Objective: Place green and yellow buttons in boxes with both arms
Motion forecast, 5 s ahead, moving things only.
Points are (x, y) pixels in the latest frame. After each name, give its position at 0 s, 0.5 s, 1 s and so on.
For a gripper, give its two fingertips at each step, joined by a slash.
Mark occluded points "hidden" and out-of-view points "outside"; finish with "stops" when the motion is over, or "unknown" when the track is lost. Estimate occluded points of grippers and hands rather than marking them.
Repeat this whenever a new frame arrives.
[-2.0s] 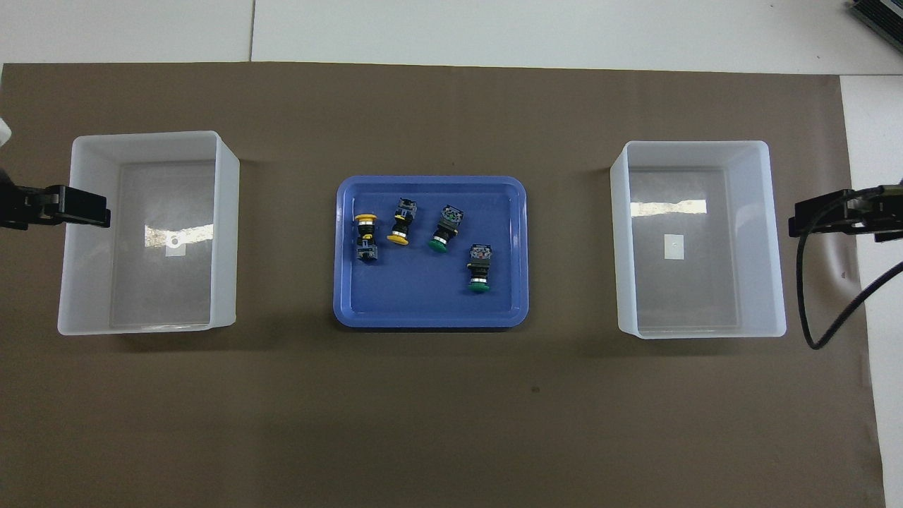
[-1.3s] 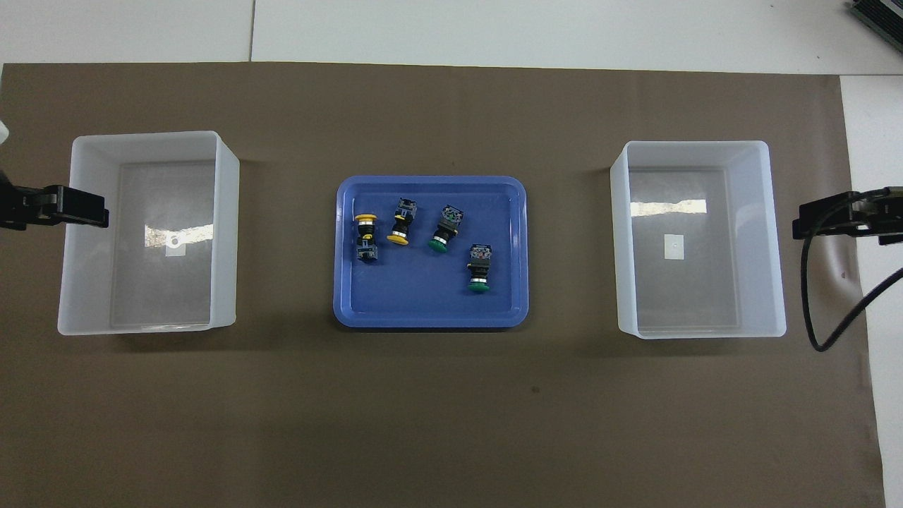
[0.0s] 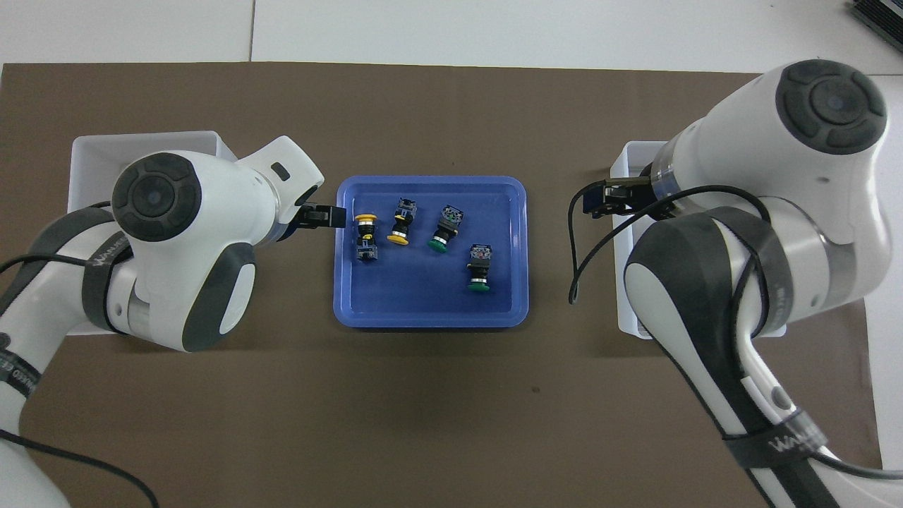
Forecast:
yellow push button: (365, 237) (365, 237) (365, 237) (366, 237) (370, 234) (256, 196) (151, 188) (174, 194) (200, 200) (200, 200) hidden
green push button: (480, 268) (480, 268) (480, 268) (480, 268) (480, 268) hidden (584, 201) (667, 194) (695, 210) (687, 217) hidden
robot's left gripper: (329, 215)/(271, 212) (365, 222)/(314, 220) (369, 225)/(328, 227) (384, 236)/(344, 236) (377, 237)/(359, 237) (256, 196)/(236, 199) (157, 192)/(137, 193) (185, 197)/(166, 197) (195, 180)/(143, 180) (215, 164)/(153, 160) (334, 188)/(278, 183)
robot's right gripper: (662, 212)/(598, 210) (570, 225)/(514, 223) (522, 247)/(471, 249) (505, 260)/(457, 264) (497, 265)/(466, 268) (494, 256)/(471, 256) (596, 203)/(570, 199) (698, 191)/(672, 190) (703, 212)/(679, 210) (714, 200)/(661, 195) (642, 196)/(589, 180)

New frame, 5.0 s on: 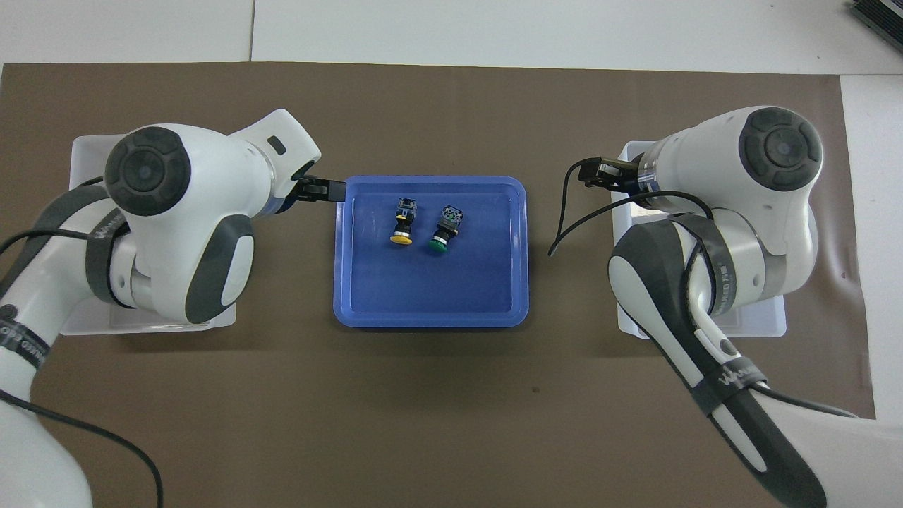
yellow push button: (404, 222) (404, 222) (404, 222) (321, 203) (187, 189) (155, 181) (178, 190) stops
green push button: (446, 229) (446, 229) (446, 229) (446, 229) (446, 229) (447, 229) (477, 222) (594, 196) (669, 254) (678, 272) (670, 275)
robot's left gripper: (334, 188)/(278, 183) (414, 202)/(366, 196) (410, 207)/(392, 206) (336, 187)/(317, 187) (194, 172)/(173, 172) (161, 165)/(142, 166) (180, 173)/(151, 174) (164, 165)/(106, 166) (170, 208)/(106, 204) (109, 179)/(30, 175) (100, 192)/(21, 189)
robot's right gripper: (642, 196)/(589, 180) (628, 203)/(576, 186) (576, 217)/(527, 195) (531, 219)/(484, 196) (472, 229)/(428, 209) (467, 228)/(436, 215) (477, 217)/(457, 208) (624, 189)/(599, 185) (698, 247)/(675, 248) (690, 263)/(666, 265) (722, 237)/(669, 240)

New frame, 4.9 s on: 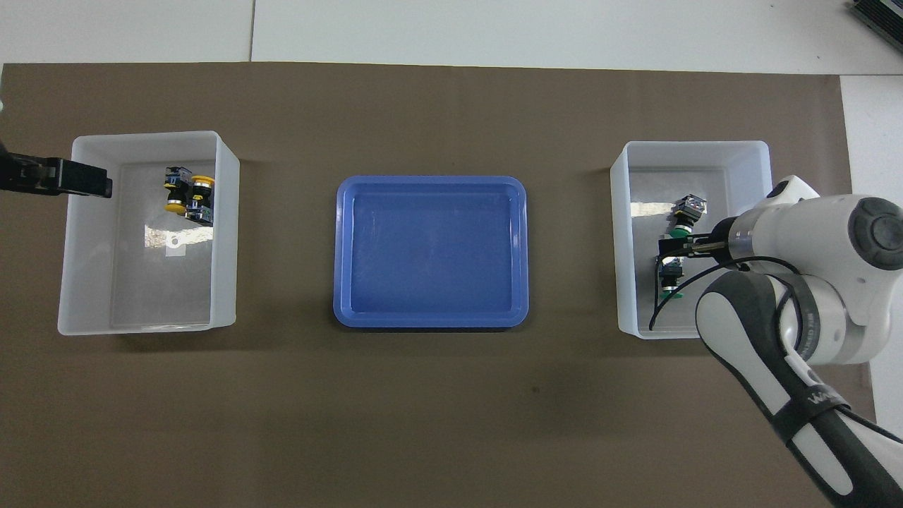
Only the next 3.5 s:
robot's left gripper: (101, 187)/(21, 183) (101, 200)/(22, 197) (101, 203)/(22, 200) (97, 204)/(17, 201) (81, 206)/(1, 206) (81, 217)/(1, 218) stops
robot's right gripper: (716, 242)/(665, 245) (780, 223)/(716, 221) (878, 223)/(799, 215) outside/(842, 222) outside/(821, 225) outside/(822, 226) outside/(822, 226) outside/(825, 233)

